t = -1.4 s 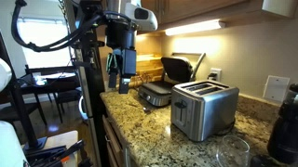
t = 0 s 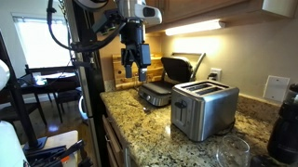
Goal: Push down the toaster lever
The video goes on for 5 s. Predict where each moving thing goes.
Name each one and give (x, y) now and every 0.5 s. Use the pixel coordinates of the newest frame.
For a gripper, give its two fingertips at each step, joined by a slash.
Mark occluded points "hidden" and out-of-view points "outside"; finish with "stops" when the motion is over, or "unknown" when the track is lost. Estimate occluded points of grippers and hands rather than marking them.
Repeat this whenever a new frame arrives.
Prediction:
black toaster lever: (180, 105) (180, 105) (180, 105) (180, 105) (180, 105) (180, 105) (180, 106) (180, 111) (180, 116) stops
gripper: (142, 81)/(130, 78) (164, 79)/(152, 75) (173, 86)/(161, 81) (173, 87)/(161, 82) (175, 93)/(166, 88) (177, 98)/(174, 96) (179, 103)/(178, 101) (178, 111)/(178, 110) (178, 118)/(178, 118) (178, 116)/(178, 116) (177, 98)/(176, 98)

